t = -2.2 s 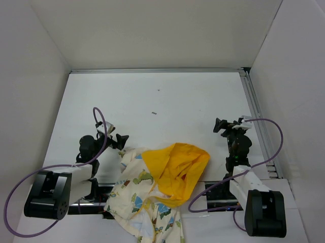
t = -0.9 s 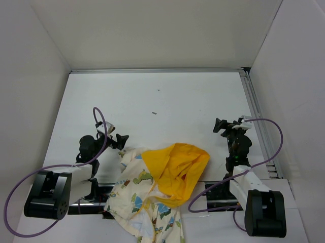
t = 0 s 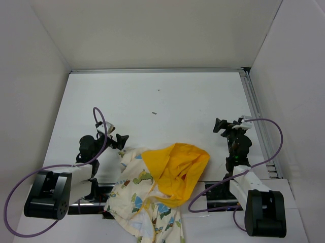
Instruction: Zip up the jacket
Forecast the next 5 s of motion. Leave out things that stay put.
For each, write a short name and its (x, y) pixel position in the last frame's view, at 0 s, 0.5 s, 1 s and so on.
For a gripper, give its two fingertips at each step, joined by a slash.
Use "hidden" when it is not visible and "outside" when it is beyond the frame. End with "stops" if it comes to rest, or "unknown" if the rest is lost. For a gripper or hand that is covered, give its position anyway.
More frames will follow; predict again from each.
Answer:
patterned jacket with yellow hood: (155, 191) (155, 191) (155, 191) (154, 190) (159, 174) (173, 138) (183, 110) (183, 110) (185, 111) (186, 112) (186, 113)
robot's left gripper: (115, 127)/(128, 135) (115, 127)/(128, 134) (114, 127)/(127, 134) (115, 105)/(128, 113) (117, 112)/(128, 112) (121, 113)/(131, 110) (139, 116)/(149, 114) (164, 123)/(176, 125) (167, 128)/(169, 128) (168, 123)/(168, 123) (167, 125)/(167, 125)
robot's right gripper: (218, 118)/(234, 120) (226, 106)/(239, 115) (203, 126)/(215, 134) (195, 154)/(195, 154) (188, 123)/(188, 123) (180, 53)/(188, 54) (196, 91)/(211, 97) (204, 123)/(218, 132) (204, 126)/(218, 135) (187, 128)/(201, 133) (183, 137)/(184, 137)

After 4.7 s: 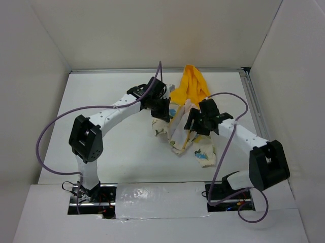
robot's left gripper: (169, 121)/(169, 121) (165, 126)/(165, 126) (161, 126)/(162, 126) (158, 122)/(158, 122) (159, 122)/(159, 122) (155, 136)/(155, 136) (156, 137)/(156, 137) (157, 138)/(157, 138) (158, 138)/(158, 138) stops
robot's right gripper: (184, 128)/(197, 132) (187, 138)/(187, 138) (205, 134)/(205, 134) (216, 131)/(216, 131) (211, 118)/(211, 118) (174, 142)/(184, 142) (170, 144)/(186, 146) (174, 144)/(184, 147) (176, 145)/(182, 147) (177, 146)/(183, 148) (179, 147)/(179, 148)

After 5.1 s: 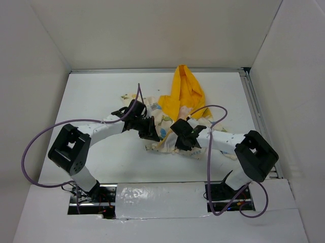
patterned jacket with yellow hood: (180, 114) (180, 116) (180, 119) (180, 120) (180, 120) (180, 121) (181, 121) (181, 121) (182, 125) stops
robot's left gripper: (159, 140)/(159, 140) (165, 129)/(165, 129) (176, 118)/(176, 118) (176, 117)/(176, 117) (175, 118)/(175, 118) (176, 119)/(176, 119) (175, 121)/(175, 121) (175, 122)/(175, 122) (174, 117)/(174, 117) stops
robot's right gripper: (179, 147)/(179, 147) (180, 130)/(180, 130) (178, 128)/(178, 128) (182, 124)/(182, 124) (181, 127)/(181, 127) (181, 127)/(181, 127) (183, 123)/(183, 123) (183, 125)/(183, 125) (178, 130)/(178, 130) (181, 124)/(181, 124) (180, 124)/(180, 124)

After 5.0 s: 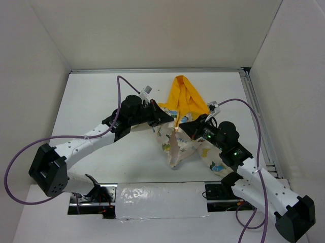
patterned jacket with yellow hood: (182, 125) (182, 125) (182, 125) (182, 125) (178, 128) (175, 130) (175, 117) (174, 111) stops
robot's left gripper: (173, 118)/(173, 118) (173, 118)/(173, 118) (173, 119)/(173, 119) (172, 121)/(172, 121) (173, 124)/(173, 124) (160, 163)/(160, 163) (166, 154)/(166, 154) (163, 149)/(166, 149) (160, 154)/(166, 154) (161, 158)/(164, 158) (166, 154)/(166, 154)
robot's right gripper: (180, 124)/(180, 124) (179, 125)/(179, 125) (179, 125)/(179, 125) (181, 122)/(181, 122) (184, 125)/(184, 125) (187, 154)/(187, 154) (183, 138)/(183, 138) (188, 130)/(188, 130) (188, 132)/(188, 132) stops

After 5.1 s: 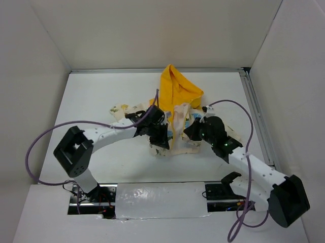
patterned jacket with yellow hood: (174, 113) (174, 122) (173, 122) stops
robot's left gripper: (169, 148)/(169, 148) (172, 127)/(172, 127) (176, 126)/(176, 126) (178, 127)/(178, 127) (177, 128)/(177, 128) (177, 129)/(177, 129) (177, 131)/(177, 131) (179, 134)/(179, 134) (179, 132)/(179, 132) (176, 127)/(176, 127) (177, 128)/(177, 128)

